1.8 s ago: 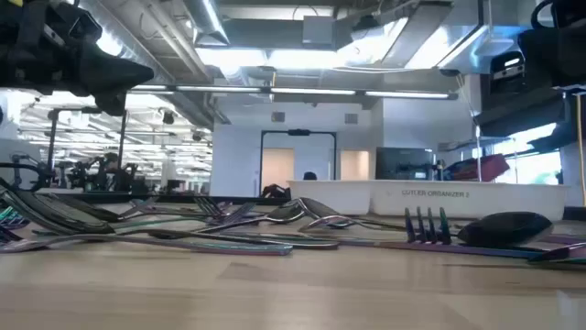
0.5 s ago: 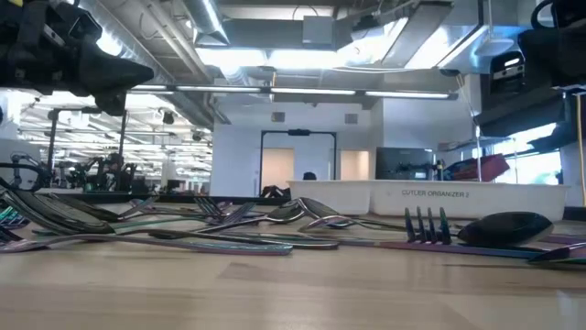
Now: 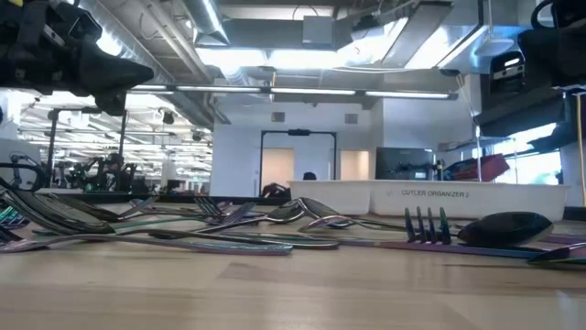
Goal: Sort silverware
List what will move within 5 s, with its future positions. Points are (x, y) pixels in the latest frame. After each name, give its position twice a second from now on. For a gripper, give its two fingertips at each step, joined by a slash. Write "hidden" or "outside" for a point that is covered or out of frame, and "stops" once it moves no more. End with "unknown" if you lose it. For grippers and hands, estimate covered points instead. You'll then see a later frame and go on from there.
robot's right gripper: (522, 39)/(522, 39) (538, 14)/(538, 14) (479, 51)/(479, 51) (477, 65)/(477, 65) (465, 62)/(462, 63) (413, 69)/(412, 73) (336, 105)/(340, 105) (321, 154)/(322, 153) (321, 186)/(323, 184) (315, 193)/(317, 191) (294, 185)/(295, 183)

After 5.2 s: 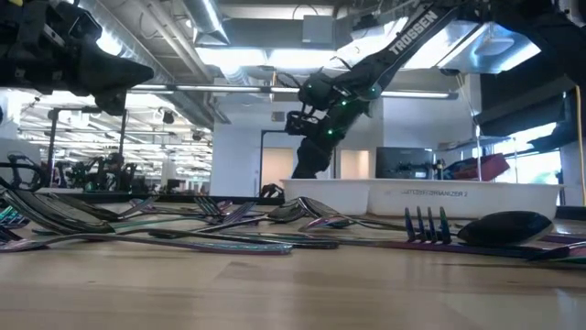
white cutlery organizer: (422, 200) (421, 200) (428, 200) (427, 199) (410, 198) (369, 197) (344, 196) (348, 196) (363, 197) (366, 198) (369, 198)
dark metal fork: (227, 215) (227, 215) (227, 215) (227, 215) (222, 215) (209, 215) (192, 216) stops
robot's right gripper: (289, 182)/(290, 179) (282, 178)/(283, 176) (288, 168)/(288, 168) (313, 187)/(313, 187) (286, 190)/(286, 190) (242, 194)/(242, 194) (220, 188)/(220, 188) (269, 198)/(269, 198) (287, 189)/(287, 189) (292, 114)/(292, 114) (389, 146)/(393, 154)

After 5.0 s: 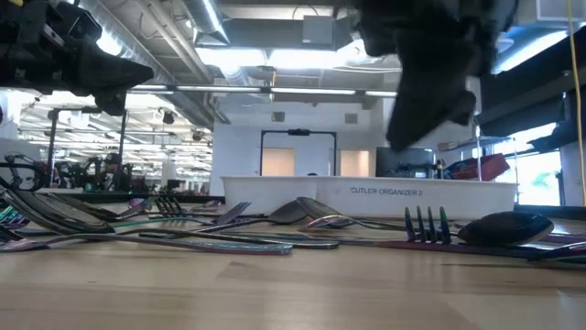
silver spoon: (392, 223) (392, 223) (396, 223) (406, 223) (408, 223) (411, 223) (416, 223) (417, 216) (407, 184) (398, 141) (393, 115)
robot's right gripper: (389, 146)/(393, 154) (354, 210)/(363, 213) (374, 230)/(380, 231) (377, 237)/(383, 237) (378, 238)/(387, 239) (387, 231)/(398, 233) (400, 234)/(402, 234) (378, 217)/(378, 217) (370, 190)/(370, 190) (353, 103)/(353, 103) (389, 140)/(389, 140)

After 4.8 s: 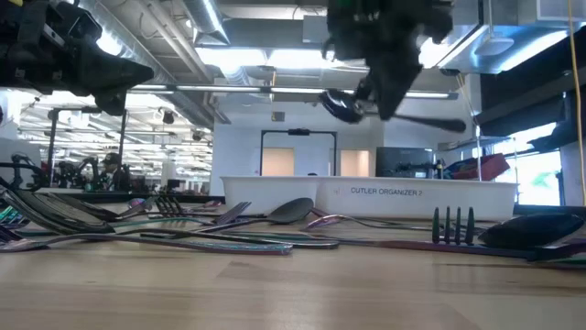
silver spoon: (393, 115) hidden hidden hidden hidden hidden hidden hidden hidden (375, 179) hidden
robot's right gripper: (387, 118)/(387, 118) (396, 174)/(396, 174) (398, 192)/(397, 193) (406, 196)/(399, 198) (392, 198)/(387, 197) (362, 169)/(359, 170) (341, 176)/(337, 175) (344, 189)/(340, 188) (345, 194)/(345, 194) (340, 168)/(340, 168) (351, 175)/(349, 175)

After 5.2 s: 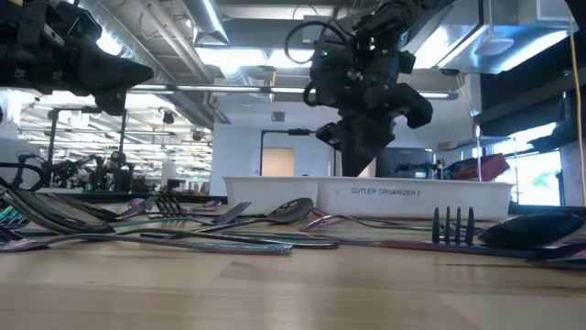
silver spoon: (240, 223) (240, 223) (240, 223) (240, 223) (240, 223) (240, 223) (240, 223) (244, 223) (259, 219) (255, 203) (295, 166)
large silver spoon: (172, 230) (172, 230) (172, 230) (172, 230) (172, 230) (172, 230) (172, 230) (172, 230) (173, 228) (180, 215) (190, 230)
robot's right gripper: (350, 176)/(347, 177) (326, 155)/(321, 155) (248, 98)/(252, 105) (229, 153)/(238, 159) (222, 184)/(240, 190) (245, 198)/(277, 205) (244, 199)/(274, 207) (261, 220)/(281, 225) (271, 223)/(273, 224) (265, 200)/(265, 200) (296, 165)/(297, 165)

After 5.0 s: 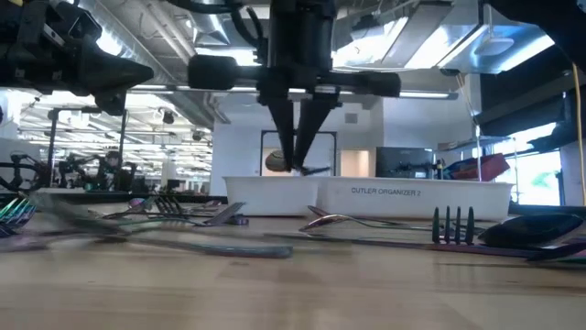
silver spoon: (295, 166) (324, 109) (337, 72) (356, 105) (377, 180) hidden hidden hidden hidden hidden hidden
large silver spoon: (190, 230) (192, 231) (192, 231) (192, 231) (192, 231) (192, 231) (192, 231) (192, 231) (192, 231) (201, 224) (236, 194)
robot's right gripper: (296, 165)/(297, 165) (314, 115)/(314, 115) (322, 79)/(322, 79) (379, 121)/(379, 121) (389, 180)/(389, 180) (388, 181)/(383, 181) (299, 94)/(295, 99) (185, 163)/(189, 165) (134, 214)/(147, 213) (162, 253)/(168, 252) (220, 134)/(221, 134)

